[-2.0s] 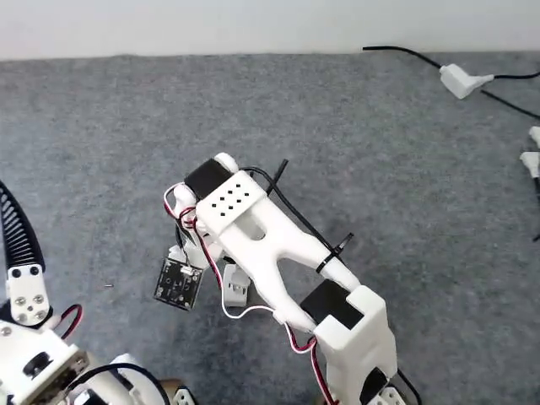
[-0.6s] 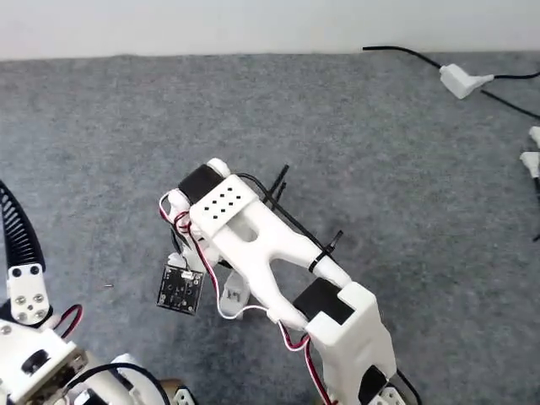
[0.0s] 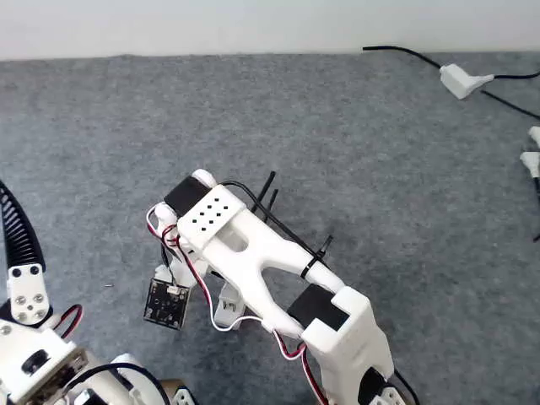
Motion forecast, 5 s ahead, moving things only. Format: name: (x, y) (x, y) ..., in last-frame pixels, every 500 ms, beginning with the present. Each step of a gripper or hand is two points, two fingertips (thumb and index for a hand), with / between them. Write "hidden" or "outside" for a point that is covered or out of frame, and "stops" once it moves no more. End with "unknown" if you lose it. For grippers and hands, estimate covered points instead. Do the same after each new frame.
white plug with black cord: (230, 288) (224, 290) hidden hidden hidden hidden hidden (278, 188) (285, 201) (291, 214) (293, 217)
left gripper: (0, 219)/(0, 178) (0, 219)/(0, 178) (0, 201)/(48, 176) (28, 198)/(109, 197) (69, 210)/(149, 215) (91, 230)/(158, 230) (94, 250)/(157, 255) (99, 259)/(162, 269) (103, 262)/(165, 274) (107, 265)/(167, 278) (125, 265)/(184, 282)
right gripper: (240, 288)/(224, 282) (234, 290)/(218, 283) (248, 272)/(236, 262) (249, 236)/(246, 222) (256, 197)/(262, 182) (269, 178)/(280, 164) (280, 188)/(291, 173) (288, 205)/(299, 190) (294, 218)/(305, 203) (301, 231)/(312, 216) (302, 234)/(313, 219)
hand on the left: outside outside outside outside outside outside outside outside outside (257, 329)/(229, 294) (261, 302)/(237, 277)

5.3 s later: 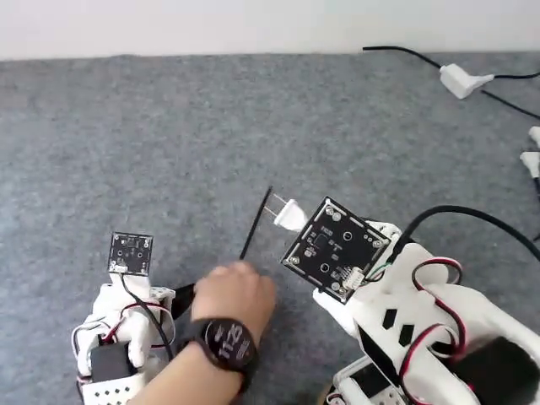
white socket with black cord: (229, 288) (228, 273) (228, 264) stops
white plug with black cord: (293, 217) (297, 214) (300, 212) (305, 214) (311, 216) (313, 216) (313, 216) hidden hidden hidden (318, 292)
right gripper: (302, 234)/(313, 219) (306, 232)/(317, 217) (308, 231)/(320, 217) (311, 231)/(323, 216) (315, 231)/(326, 216) (314, 232)/(332, 211) (310, 231)/(333, 208) (310, 230)/(324, 214) (309, 232)/(323, 218) (301, 240)/(313, 226) (288, 255)/(298, 243)
hand on the left: (263, 281)/(243, 264) (270, 233)/(259, 223) (284, 210)/(282, 194) (300, 216)/(302, 192) (302, 213)/(305, 200) (304, 213)/(307, 202) (307, 219)/(312, 207) (277, 267)/(275, 254) (192, 370)/(167, 359) outside outside

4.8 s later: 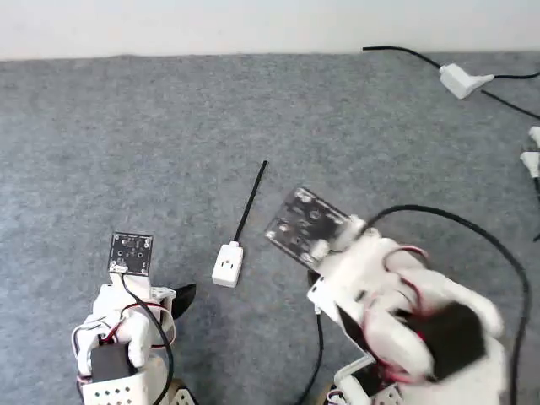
white plug with black cord: (318, 292) (318, 292) (318, 292) (318, 292) (318, 292) hidden hidden (274, 202) hidden hidden hidden
right gripper: (295, 245)/(306, 232) (287, 269)/(297, 258) (288, 278)/(298, 267) (306, 250)/(317, 238) (320, 230)/(333, 219) (322, 230)/(335, 219) (322, 230)/(336, 218) (323, 231)/(338, 217) (324, 235)/(339, 220) (321, 237)/(335, 225) (318, 242)/(331, 231)
hand on the left: outside outside outside (237, 354)/(187, 372) (292, 317)/(244, 307) (323, 292)/(294, 268) (300, 249)/(287, 232) (281, 200)/(276, 187) (316, 227)/(310, 213) (318, 234)/(309, 221) (294, 246)/(287, 240)

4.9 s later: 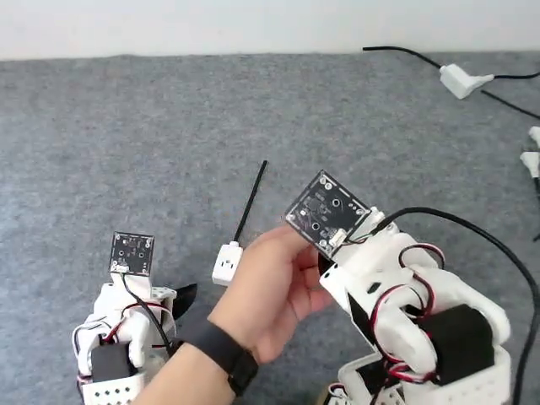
white plug with black cord: hidden hidden hidden hidden hidden (257, 316) (254, 307) (250, 296) (246, 285) (239, 271) (231, 258)
left gripper: (138, 264)/(197, 283) (138, 264)/(197, 283) (138, 264)/(197, 283) (138, 264)/(197, 283) (138, 264)/(197, 283) (138, 264)/(197, 283) (121, 257)/(181, 268) (98, 248)/(161, 249) (76, 239)/(141, 230) (52, 233)/(122, 220) (28, 227)/(103, 210)
right gripper: (318, 241)/(331, 230) (317, 244)/(330, 233) (315, 245)/(327, 234) (279, 227)/(291, 216) (260, 258)/(263, 246) (264, 310)/(253, 299) (262, 312)/(248, 301) (258, 301)/(244, 290) (254, 289)/(240, 279) (247, 274)/(232, 266) (239, 259)/(224, 252)
hand on the left: (316, 234)/(306, 225) (206, 297)/(210, 299) outside outside outside outside outside outside outside outside outside

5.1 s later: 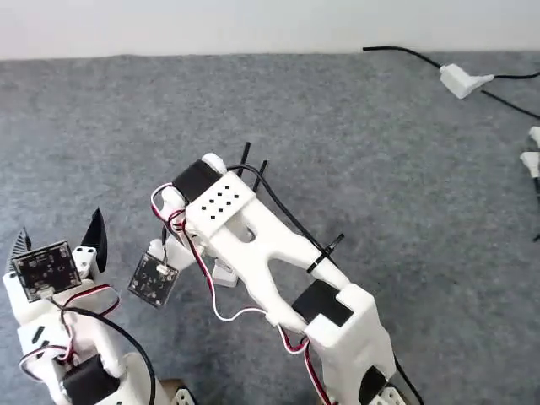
left gripper: (24, 226)/(99, 208) (23, 226)/(99, 208) (23, 227)/(99, 208) (23, 227)/(99, 208) (23, 227)/(99, 208) (23, 227)/(99, 208) (21, 228)/(98, 209) (15, 230)/(96, 209) (10, 232)/(94, 209) stops
right gripper: (238, 256)/(222, 250) (236, 256)/(220, 250) (235, 257)/(219, 251) (233, 259)/(217, 253) (232, 261)/(216, 255) stops

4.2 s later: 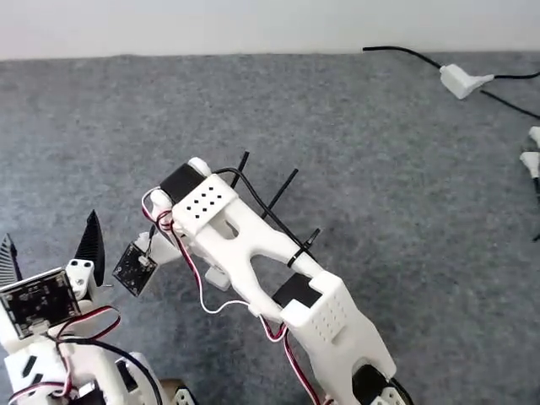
white socket with black cord: (225, 267) (225, 267) (225, 267) (225, 266) (225, 264) (225, 264) (224, 265) (224, 267) (217, 261) (194, 240) (198, 240)
white plug with black cord: (222, 262) (222, 262) (221, 262) (221, 261) (221, 259) (221, 259) (220, 261) (219, 264) (212, 260) (191, 237) (194, 231)
left gripper: (8, 233)/(94, 209) (8, 233)/(94, 209) (8, 233)/(94, 209) (8, 233)/(94, 209) (9, 233)/(94, 210) (9, 233)/(94, 210) (10, 233)/(94, 210) (13, 233)/(96, 211) (14, 233)/(96, 211) (11, 234)/(95, 210) (0, 238)/(86, 201)
right gripper: (230, 264)/(217, 254) (230, 264)/(217, 254) (230, 263)/(216, 253) (229, 263)/(216, 253) (229, 261)/(216, 251) (229, 261)/(216, 251) (228, 264)/(215, 253) (226, 266)/(214, 255) (216, 268)/(208, 252) (184, 250)/(190, 217) (186, 178)/(198, 152)

